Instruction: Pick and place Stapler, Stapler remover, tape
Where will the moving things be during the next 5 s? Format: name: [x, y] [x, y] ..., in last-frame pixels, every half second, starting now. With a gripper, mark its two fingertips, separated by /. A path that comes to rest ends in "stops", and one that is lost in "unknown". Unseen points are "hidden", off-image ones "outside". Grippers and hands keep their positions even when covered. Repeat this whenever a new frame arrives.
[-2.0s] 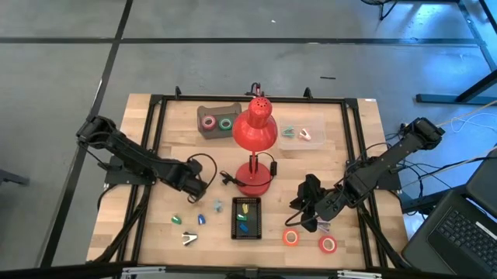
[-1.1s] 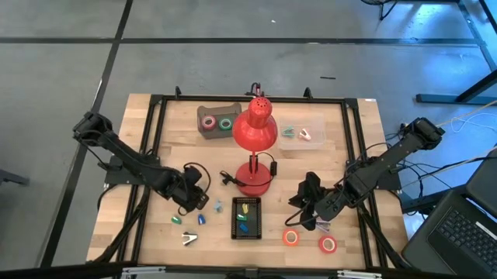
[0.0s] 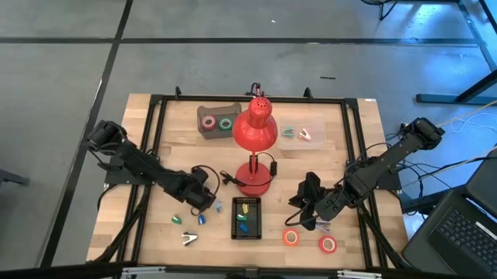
silver stapler remover: hidden hidden [236, 205] [240, 228] [242, 224] [245, 227] [245, 229] [252, 211] hidden hidden hidden
robot's left gripper: [201, 186]/[207, 191] [205, 189]/[206, 190] [235, 208]/[235, 210] [243, 225]/[241, 227] [242, 222]/[241, 224] [248, 226]/[246, 228] [248, 227]/[245, 228] [255, 216]/[245, 226] [227, 197]/[223, 209] [210, 165]/[211, 175] [209, 153]/[213, 163]
robot's right gripper: [289, 203]/[289, 201] [289, 203]/[289, 201] [287, 204]/[287, 202] [277, 216]/[276, 213] [264, 216]/[263, 213] [247, 228]/[246, 225] [247, 229]/[247, 228] [260, 216]/[260, 215] [292, 199]/[292, 199] [319, 155]/[320, 155] [313, 133]/[313, 133]

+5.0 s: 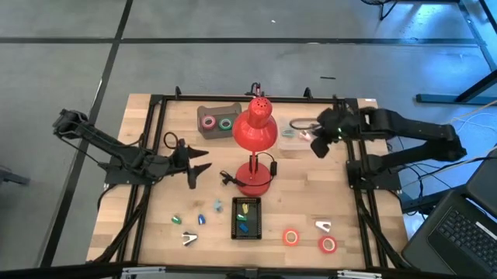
robot's left gripper: [209, 153]/[213, 163] [209, 153]/[213, 163] [209, 153]/[213, 163] [209, 152]/[213, 163] [209, 152]/[213, 163] [209, 152]/[213, 163] [208, 149]/[212, 159] [208, 116]/[215, 125] [228, 106]/[233, 114] [239, 100]/[243, 107] [246, 103]/[248, 111]
robot's right gripper: [313, 133]/[313, 133] [310, 124]/[310, 124] [304, 126]/[304, 126] [299, 136]/[299, 136] [297, 132]/[300, 130] [312, 125]/[314, 123] [320, 143]/[322, 141] [304, 173]/[304, 170] [299, 193]/[298, 189] stops

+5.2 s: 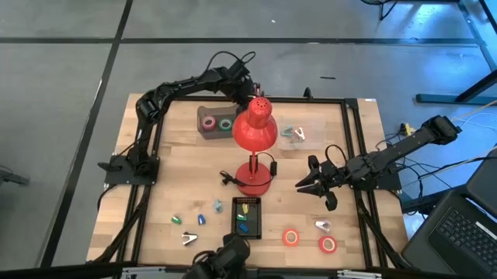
robot's left gripper: [250, 102]/[252, 110] [254, 110]/[255, 118] [255, 121]/[256, 129] [253, 124]/[254, 132] [254, 125]/[254, 134] [254, 124]/[255, 133] [253, 124]/[254, 132] [254, 128]/[254, 129] [259, 126]/[259, 126] [262, 129]/[262, 129] [260, 131]/[260, 134]

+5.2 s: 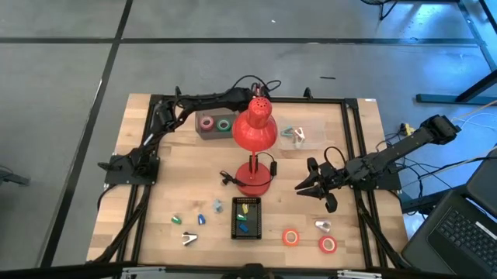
robot's left gripper: [261, 127]/[261, 134] [259, 131]/[259, 138] [261, 134]/[261, 135] [261, 131]/[261, 131] [262, 136]/[262, 139] [256, 128]/[260, 137] [269, 130]/[274, 139] [270, 124]/[276, 133] [269, 128]/[273, 136] [270, 128]/[271, 131] [263, 112]/[265, 116]

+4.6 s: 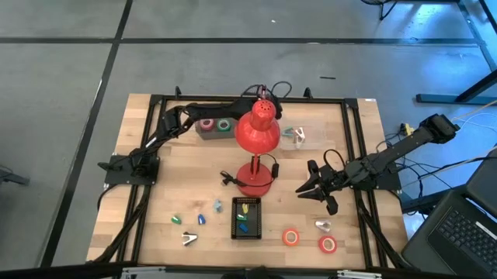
robot's left gripper: [270, 124]/[271, 128] [259, 109]/[261, 113] [231, 96]/[233, 100] [213, 111]/[215, 115] [208, 126]/[208, 130] [202, 119]/[205, 130] [203, 106]/[208, 117] [188, 147]/[191, 157] [198, 171]/[200, 182] [201, 172]/[204, 184] [201, 171]/[204, 182]
robot's right gripper: [297, 196]/[296, 192] [297, 196]/[296, 192] [296, 197]/[294, 193] [292, 199]/[291, 195] [292, 198]/[290, 194] [292, 198]/[290, 194] [292, 198]/[290, 194] [292, 198]/[290, 194] [292, 198]/[291, 194] [307, 221]/[307, 221] [328, 229]/[328, 229]

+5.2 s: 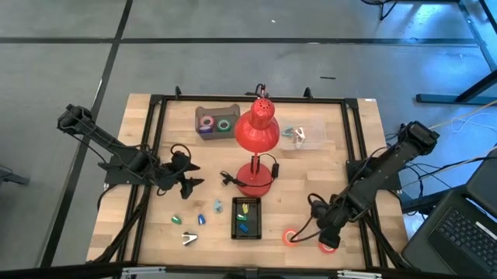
robot's right gripper: [327, 230]/[327, 229] [325, 229]/[326, 225] [326, 223]/[326, 216] [326, 222]/[326, 216] [326, 223]/[327, 217] [329, 224]/[329, 223] [328, 223]/[328, 220] [324, 228]/[325, 221] [327, 226]/[327, 225] [317, 188]/[318, 187] [313, 141]/[313, 139]

